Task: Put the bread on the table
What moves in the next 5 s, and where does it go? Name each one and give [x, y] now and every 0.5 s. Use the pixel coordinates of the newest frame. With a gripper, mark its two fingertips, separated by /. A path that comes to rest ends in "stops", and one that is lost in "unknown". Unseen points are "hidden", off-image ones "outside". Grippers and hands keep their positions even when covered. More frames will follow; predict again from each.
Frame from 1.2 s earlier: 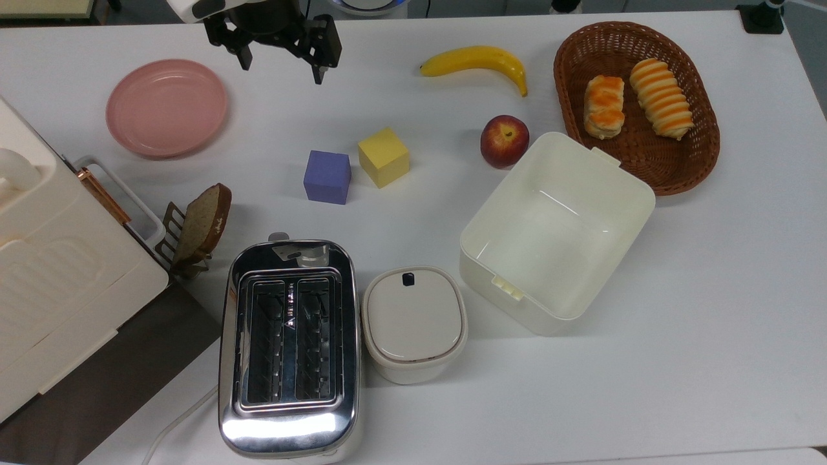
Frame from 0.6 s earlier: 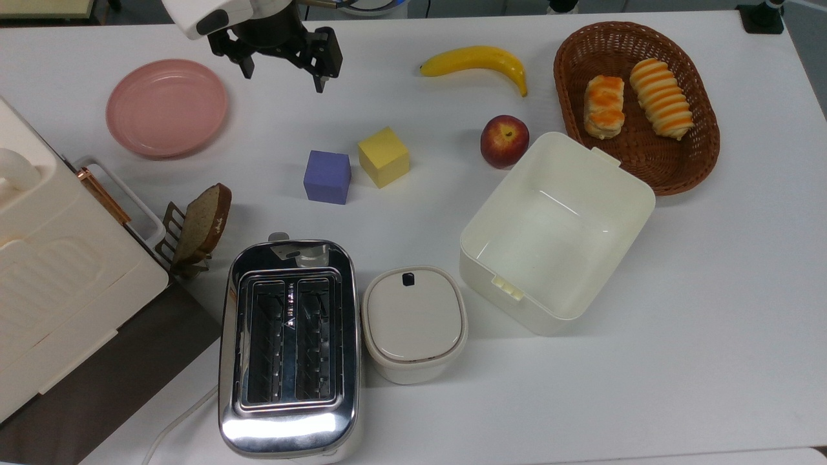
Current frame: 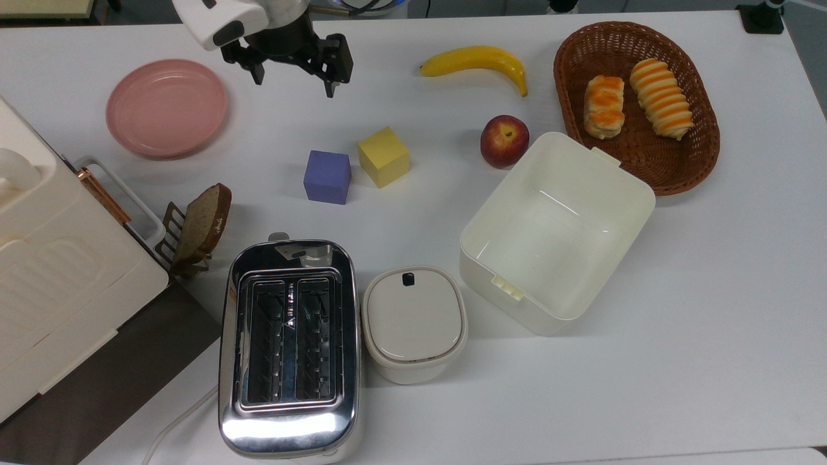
small golden bread roll: [603, 106] [603, 106] [603, 106] [603, 106] [603, 106] [603, 106] [603, 106] [603, 106] [604, 106] [610, 111] [563, 82]
gripper: [263, 80]/[328, 92] [265, 83]/[330, 94] [267, 84]/[332, 95] [275, 89]/[340, 99] [294, 94]/[359, 102] [440, 83]/[502, 86] [532, 62]/[588, 66] [571, 94]/[621, 102] [588, 106]/[636, 116] [604, 117]/[621, 121] [588, 66]/[597, 67]

